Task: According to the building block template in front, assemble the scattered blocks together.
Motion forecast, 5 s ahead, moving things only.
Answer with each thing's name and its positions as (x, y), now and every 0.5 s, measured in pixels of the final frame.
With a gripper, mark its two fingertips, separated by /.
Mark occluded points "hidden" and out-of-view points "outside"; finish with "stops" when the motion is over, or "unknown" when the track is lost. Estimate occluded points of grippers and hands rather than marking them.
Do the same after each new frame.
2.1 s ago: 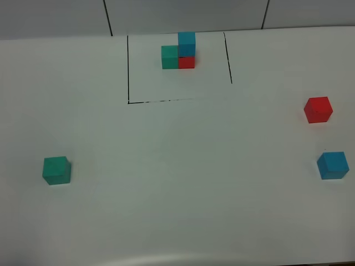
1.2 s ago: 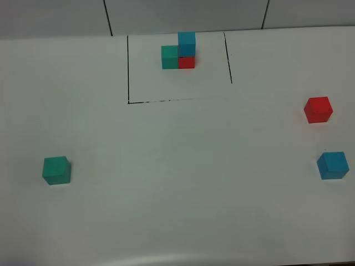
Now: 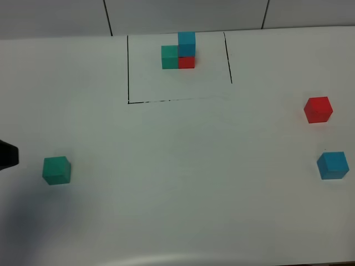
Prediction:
green cube: (57, 170) (57, 170) (57, 170) (57, 170) (54, 170) (72, 162) (108, 150) (149, 138) (165, 137) (174, 140) (174, 140)
left gripper: (17, 162)/(0, 167) (55, 172)/(1, 177) (73, 168)/(17, 172) (78, 176)/(26, 178) (64, 180)/(39, 180) (82, 172)/(63, 167) (115, 162)/(104, 150) (149, 155)/(146, 136) (161, 156)/(162, 135) (169, 161)/(170, 139) (168, 161)/(170, 139)

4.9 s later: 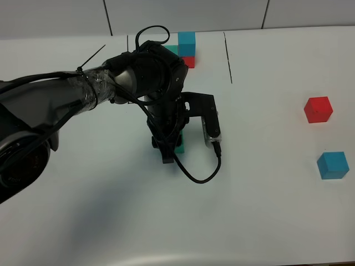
left gripper: (168, 161)/(170, 139) (168, 160)/(170, 138) (168, 148)/(169, 125) (168, 135)/(169, 113) (133, 115)/(129, 97) (78, 92)/(66, 80) (45, 78)/(29, 70) outside outside outside outside

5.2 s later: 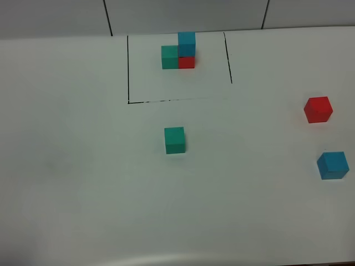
right gripper: outside outside outside outside outside outside outside outside outside (328, 115)/(354, 110) (312, 106)/(352, 99)

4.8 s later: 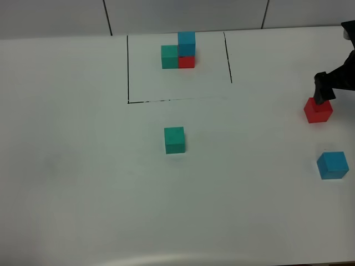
red cube: (318, 110) (318, 110) (318, 110) (291, 120) (239, 132) (210, 134) (203, 137) (197, 139) (194, 140) stops
right gripper: (318, 103)/(354, 96) (306, 111)/(348, 103) (305, 116)/(336, 111) (278, 131)/(297, 120) (245, 147)/(245, 128) (218, 150)/(215, 130) (209, 155)/(207, 134) (203, 159)/(202, 137) (201, 159)/(199, 137) (201, 159)/(199, 137) (200, 162)/(199, 134)

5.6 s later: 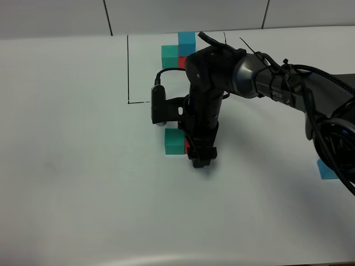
blue cube: (333, 165) (333, 165) (333, 165) (333, 165) (314, 149) (261, 132) (218, 128) (199, 127) (193, 127) (193, 131) (192, 132)
right gripper: (199, 166)/(200, 130) (255, 134)/(269, 112) (312, 164)/(349, 147) (320, 173)/(352, 162) (304, 163)/(325, 149) (268, 150)/(269, 129) (229, 144)/(225, 122) (206, 142)/(204, 120) (200, 143)/(199, 121) (199, 146)/(197, 124) (199, 147)/(197, 125)

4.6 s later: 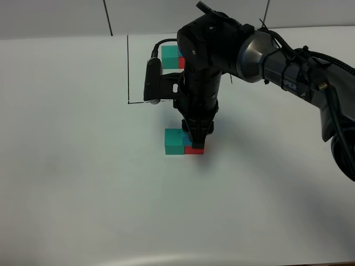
right gripper: (198, 147)/(197, 125) (199, 147)/(197, 125) (198, 146)/(197, 125) (198, 146)/(197, 124) (198, 146)/(197, 121) (203, 142)/(201, 110) (220, 125)/(223, 95) (258, 117)/(276, 98) (278, 114)/(304, 100) outside outside

